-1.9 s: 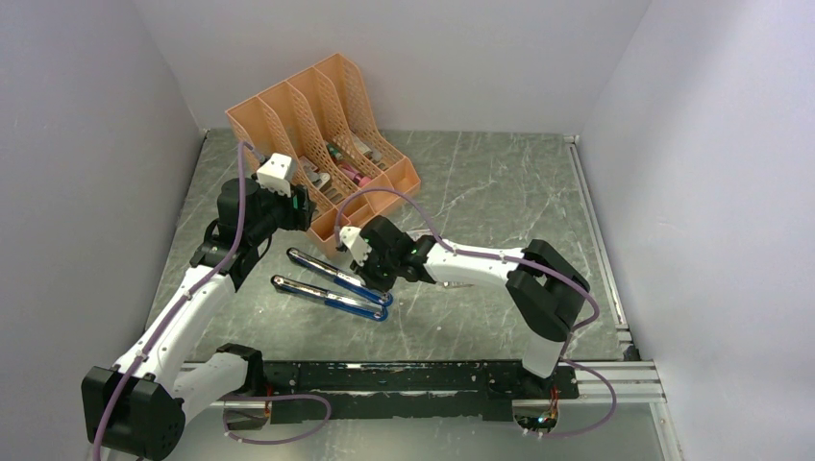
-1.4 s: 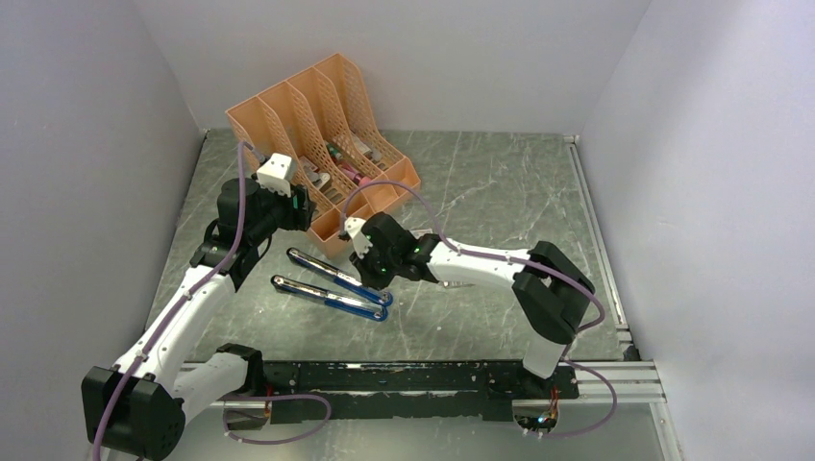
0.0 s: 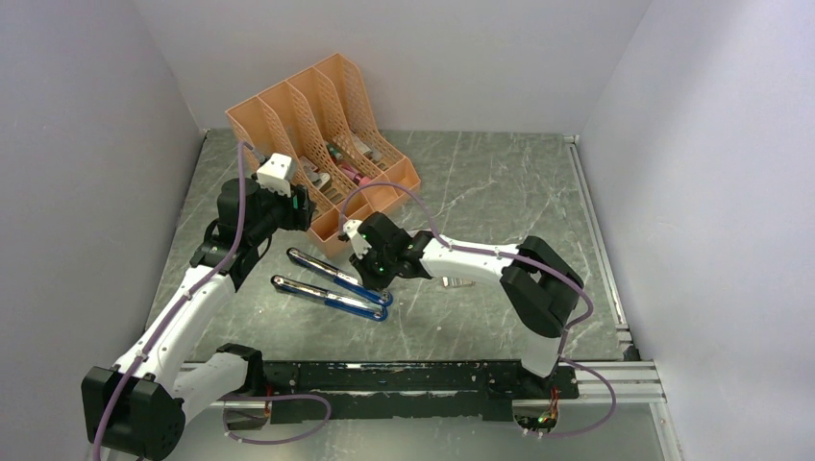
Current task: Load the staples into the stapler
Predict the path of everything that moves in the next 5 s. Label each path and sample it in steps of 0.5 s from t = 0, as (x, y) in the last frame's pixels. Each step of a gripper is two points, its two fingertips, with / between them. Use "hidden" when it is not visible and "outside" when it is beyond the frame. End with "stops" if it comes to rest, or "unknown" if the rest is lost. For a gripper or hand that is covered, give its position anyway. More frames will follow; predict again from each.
robot's right gripper: (366, 285)/(369, 282) (368, 284)/(370, 281) (371, 280)/(373, 277) (373, 279)/(376, 275) (372, 279)/(376, 275) (369, 279)/(376, 271) (369, 270)/(376, 262) (378, 279)/(385, 271) stops

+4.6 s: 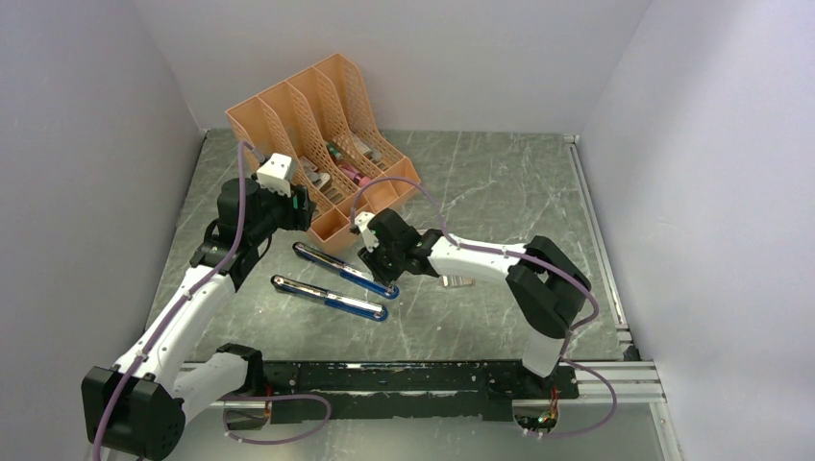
robot's left gripper: (290, 195)/(315, 203) (290, 195)/(315, 203) (290, 195)/(315, 203) (290, 195)/(315, 203) (290, 195)/(315, 203) (290, 195)/(315, 203) (290, 195)/(315, 203) (296, 201)/(326, 208) (322, 236)/(348, 239) (346, 254)/(361, 257) (364, 268)/(368, 269)

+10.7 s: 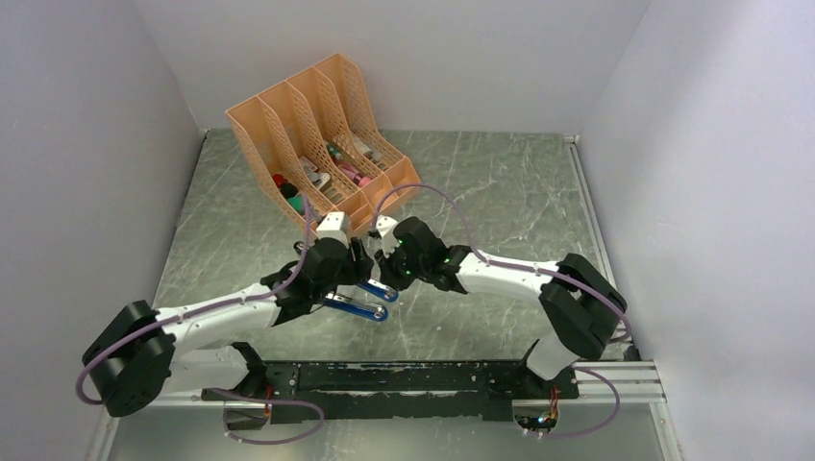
robot's left gripper: (352, 260)/(373, 260) (307, 242)/(328, 237) (302, 245)/(323, 240) (296, 249)/(320, 242) (271, 264)/(302, 247) (251, 271)/(280, 249) (255, 275)/(283, 253) (258, 274)/(286, 252) (258, 276)/(286, 254) (260, 278)/(287, 256) (263, 286)/(285, 260)
robot's right gripper: (381, 280)/(383, 278) (368, 277)/(371, 273) (363, 274)/(367, 270) (373, 282)/(377, 277) (364, 294)/(368, 284) (366, 320)/(370, 308) (367, 314)/(369, 305) (366, 307)/(369, 297) (369, 313)/(372, 303) stops

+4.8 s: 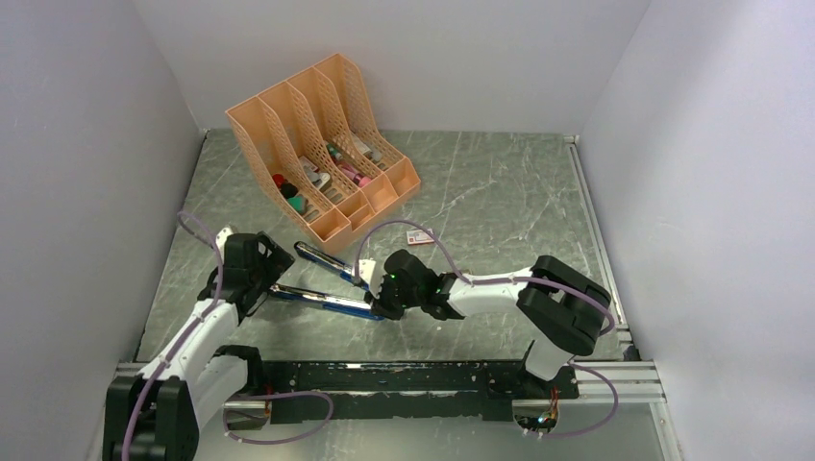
blue metal stapler: (327, 302) (325, 296) (322, 290) (320, 286) (319, 284) (318, 282) (322, 283) (323, 284) stops
robot's left gripper: (266, 280)/(290, 256) (268, 293)/(288, 264) (290, 290)/(296, 261) (296, 283)/(300, 254) (298, 274)/(299, 247) (284, 263)/(289, 246) (291, 256)/(298, 245) (294, 260)/(306, 251) (298, 264)/(313, 256) (300, 265)/(318, 258) (304, 263)/(326, 258)
robot's right gripper: (371, 310)/(373, 306) (365, 307)/(366, 303) (358, 304)/(360, 300) (355, 303)/(357, 299) (354, 302)/(356, 298) (353, 301)/(355, 298) (353, 301)/(355, 298) (351, 300)/(353, 296) stops

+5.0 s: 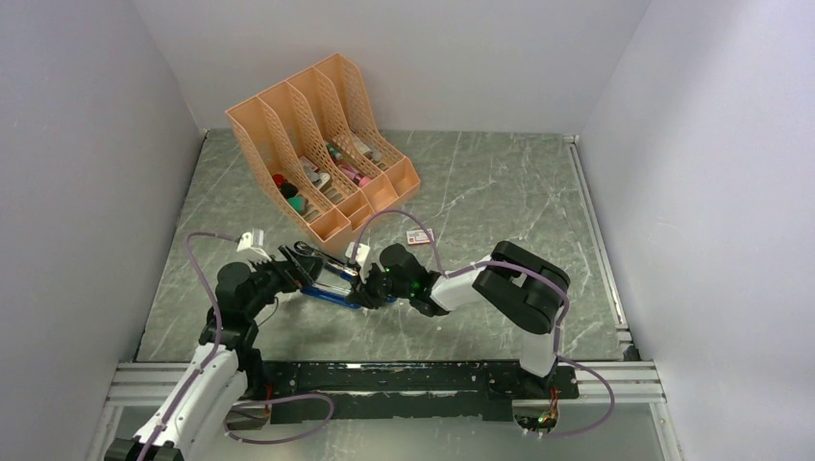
blue metal stapler: (345, 271) (345, 271) (345, 271) (345, 271) (344, 271) (339, 271) (331, 269) (320, 267) (315, 266) stops
robot's left gripper: (305, 263)/(326, 258) (309, 254)/(331, 253) (303, 255)/(326, 251) (304, 266)/(328, 257) (286, 264)/(311, 248) (280, 260)/(303, 243) (279, 270)/(297, 247) (288, 272)/(300, 248) (292, 270)/(298, 245) (284, 263)/(289, 238) (285, 256)/(290, 233)
robot's right gripper: (347, 297)/(348, 293) (345, 295)/(347, 291) (351, 301)/(355, 290) (357, 292)/(364, 279) (379, 289)/(387, 278) (382, 289)/(386, 284) (373, 287)/(375, 282) (355, 281)/(357, 276) stops

